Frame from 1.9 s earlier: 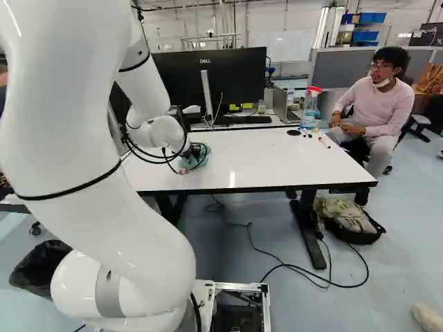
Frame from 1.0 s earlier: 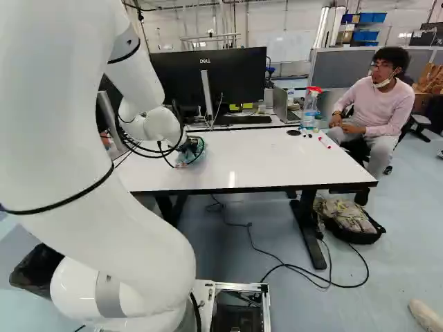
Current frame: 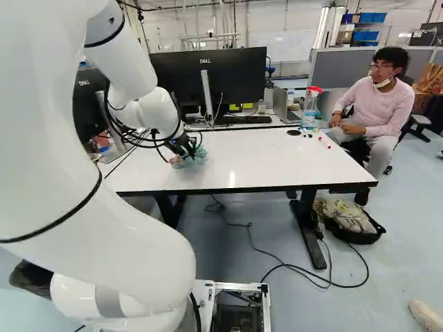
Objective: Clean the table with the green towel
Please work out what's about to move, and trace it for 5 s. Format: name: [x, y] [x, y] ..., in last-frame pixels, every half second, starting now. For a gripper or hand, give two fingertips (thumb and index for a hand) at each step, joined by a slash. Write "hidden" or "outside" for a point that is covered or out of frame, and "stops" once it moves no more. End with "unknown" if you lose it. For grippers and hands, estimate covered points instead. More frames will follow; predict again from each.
green towel: [190, 158] [188, 163] [188, 165] [191, 161] [203, 152] [216, 145] [230, 135] [241, 128] [252, 123] [262, 124] [272, 127]
robot's right gripper: [191, 159]/[196, 158] [189, 164]/[194, 164] [188, 167]/[194, 166] [191, 164]/[196, 163] [204, 154]/[209, 154] [217, 147]/[222, 147] [229, 136]/[234, 137] [241, 129]/[246, 129] [252, 124]/[257, 125] [262, 126]/[267, 127] [272, 131]/[277, 132]

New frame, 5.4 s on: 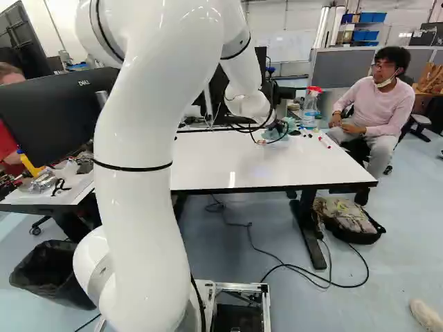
green towel: [280, 129] [280, 135] [280, 137] [279, 142] [278, 145] [276, 147] [276, 147] [277, 144] [278, 142] [284, 142] [283, 145]
hand on the left: [337, 125]/[332, 127] [337, 125]/[332, 127] [339, 125]/[334, 127] [341, 124]/[335, 127] [341, 124]/[335, 127] [341, 124]/[335, 127] [341, 124]/[335, 127] [342, 125]/[336, 127] [344, 125]/[337, 127] [345, 125]/[338, 127] [363, 117]/[363, 117]
hand on the right: [342, 123]/[339, 126] [342, 123]/[339, 126] [343, 123]/[341, 126] [344, 123]/[341, 126] [344, 123]/[341, 126] [344, 123]/[341, 126] [344, 123]/[341, 126] [345, 130]/[342, 134] [345, 138]/[343, 143] [350, 140]/[350, 145] [363, 137]/[362, 142]
robot's right gripper: [279, 131]/[284, 132] [279, 137]/[284, 138] [279, 138]/[283, 139] [277, 142]/[282, 143] [276, 146]/[281, 147] [274, 150]/[279, 151] [274, 150]/[279, 151] [272, 147]/[277, 148] [274, 143]/[279, 144] [283, 144]/[288, 145] [285, 148]/[290, 150]

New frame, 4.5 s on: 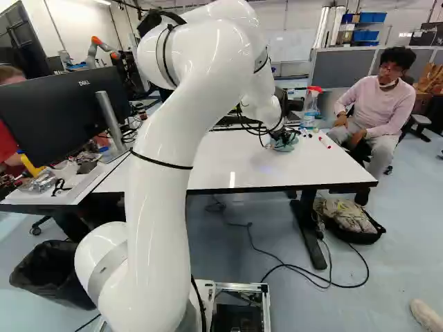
green towel: [284, 142] [283, 145] [280, 148] [270, 148] [268, 143] [273, 141] [279, 142] [281, 144] [278, 142] [271, 145] [263, 149]
clear water bottle: [290, 97] [290, 97] [290, 97] [290, 97] [307, 95] [344, 100] [360, 114] [353, 117] [352, 115] [377, 89] [379, 78]
hand on the left: [345, 125]/[338, 127] [363, 117]/[363, 117] [364, 106]/[368, 105] [297, 88]/[292, 86] [308, 96]/[303, 94] [345, 105]/[343, 104] [364, 113]/[363, 118] [357, 116]/[355, 121] [356, 113]/[354, 118] [377, 85]/[379, 89] [381, 80]/[380, 76]
hand on the right: [350, 140]/[350, 145] [363, 137]/[362, 142] [373, 137]/[372, 141] [370, 142]/[368, 147] [367, 133]/[364, 138] [369, 114]/[365, 117] [367, 106]/[363, 109] [362, 113]/[358, 116] [368, 120]/[365, 124] [363, 136]/[360, 140] [363, 137]/[359, 141]
robot's right gripper: [283, 144]/[288, 145] [285, 148]/[290, 150] [277, 150]/[282, 151] [267, 149]/[272, 151] [265, 145]/[270, 146] [272, 143]/[276, 144] [279, 145]/[283, 146] [279, 147]/[284, 148] [278, 143]/[282, 144] [271, 146]/[276, 148] [263, 150]/[269, 151]

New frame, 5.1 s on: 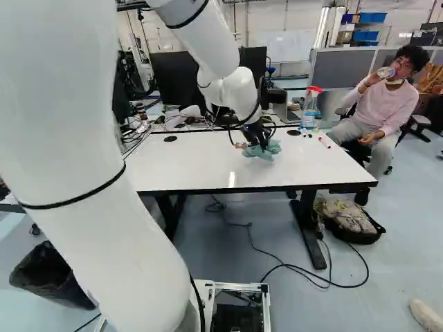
green towel: [262, 150] [264, 146] [266, 143] [269, 140] [275, 139] [280, 141] [280, 146] [279, 148] [279, 150] stops
clear water bottle: [379, 76] [377, 80] [375, 83] [368, 93] [352, 116] [354, 120] stops
hand on the left: [382, 79]/[380, 73] [379, 80]/[379, 78] [376, 82]/[377, 83] [368, 90]/[370, 95] [354, 114]/[353, 121] [355, 117]/[353, 124] [354, 118]/[352, 124] stops
hand on the right: [363, 138]/[359, 142] [362, 138]/[358, 142] [361, 138]/[357, 141] [360, 138]/[356, 141] [358, 137]/[354, 141] [356, 128]/[352, 131] [356, 114]/[352, 117] stops
robot's right gripper: [262, 150]/[267, 152] [260, 152]/[265, 154] [262, 148]/[267, 149] [269, 140]/[274, 141] [275, 140]/[280, 142] [280, 142]/[284, 143] [279, 147]/[284, 148] [279, 148]/[283, 149] [277, 152]/[282, 153] stops

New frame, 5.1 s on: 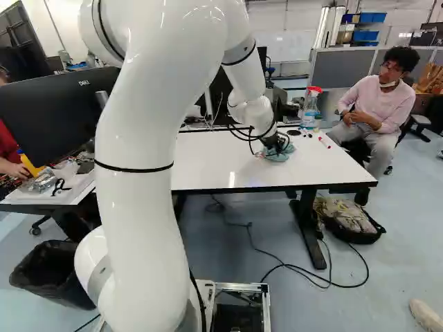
green towel: [278, 151] [277, 147] [279, 144] [282, 147] [278, 148] [273, 147] [271, 143] [276, 142] [278, 146] [280, 148] [280, 143]
robot's right gripper: [277, 153]/[281, 154] [273, 149]/[278, 150] [277, 146]/[282, 147] [282, 149]/[287, 150] [278, 152]/[283, 153] [269, 150]/[273, 151] [268, 145]/[272, 146] [276, 145]/[281, 146] [280, 149]/[284, 151] [279, 150]/[284, 151] [280, 144]/[285, 145]

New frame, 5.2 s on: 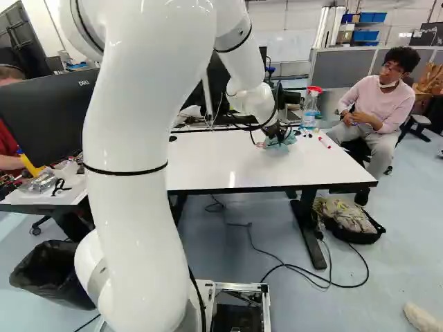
green towel: [280, 141] [273, 143] [267, 149] [264, 151] [261, 142] [254, 131] [245, 128] [235, 126] [229, 128] [227, 138] [226, 143]
robot's right gripper: [279, 142]/[284, 144] [273, 145]/[278, 147] [266, 150]/[271, 151] [264, 152]/[269, 153] [261, 143]/[266, 144] [255, 131]/[260, 132] [245, 129]/[250, 130] [236, 127]/[240, 128] [228, 126]/[233, 126] [226, 125]/[234, 126] [218, 123]/[242, 124]

